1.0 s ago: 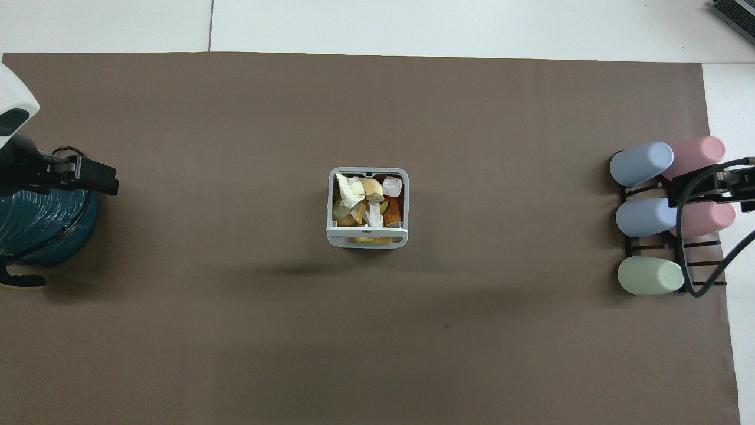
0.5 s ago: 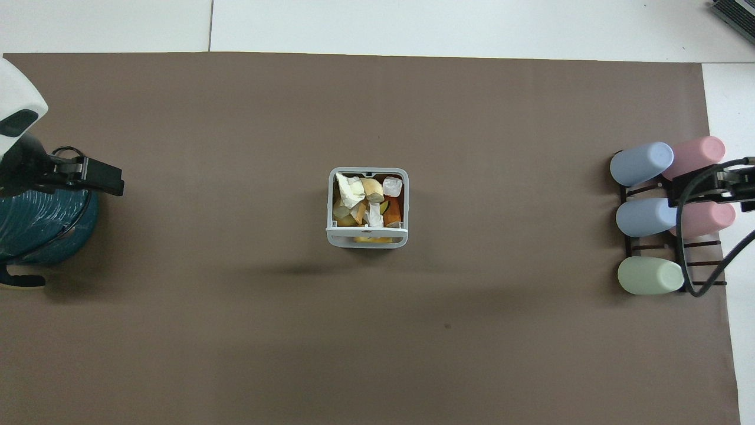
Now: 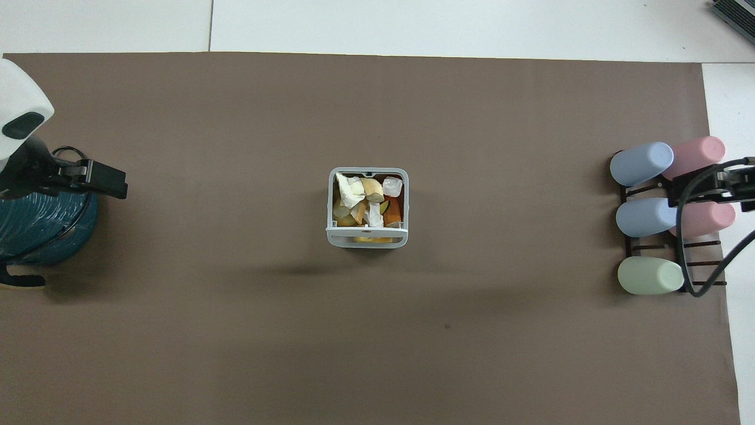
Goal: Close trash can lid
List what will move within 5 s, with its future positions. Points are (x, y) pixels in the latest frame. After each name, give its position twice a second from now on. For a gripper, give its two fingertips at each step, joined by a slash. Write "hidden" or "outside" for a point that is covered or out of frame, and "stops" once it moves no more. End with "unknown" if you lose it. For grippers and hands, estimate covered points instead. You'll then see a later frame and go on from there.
white trash can lid: (368, 234) (368, 234) (368, 234) (368, 234) (368, 234) (368, 234) (368, 234) (368, 234) (368, 234) (368, 217) (368, 209)
left gripper: (126, 185)/(125, 195) (121, 195)/(119, 206) (143, 198)/(141, 207) (247, 204)/(244, 214) (277, 220)/(275, 229) (298, 241)/(294, 250) (330, 251)/(327, 260) (351, 228)/(349, 238) (372, 221)/(369, 230) (367, 199)/(366, 209) (362, 175)/(364, 184)

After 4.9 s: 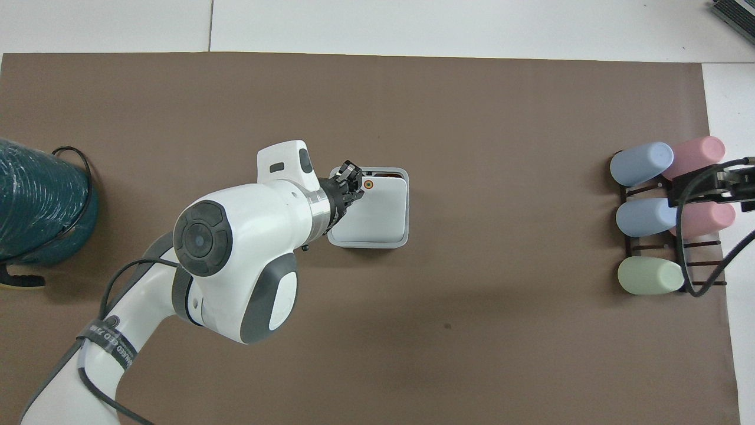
left gripper: (361, 176)/(362, 185) (368, 172)/(371, 178) (370, 172)/(372, 177) (371, 171)/(373, 177) (356, 172)/(354, 179) (317, 174)/(310, 184) (162, 189)/(161, 198) (89, 191)/(88, 200) (89, 196)/(87, 205) stops

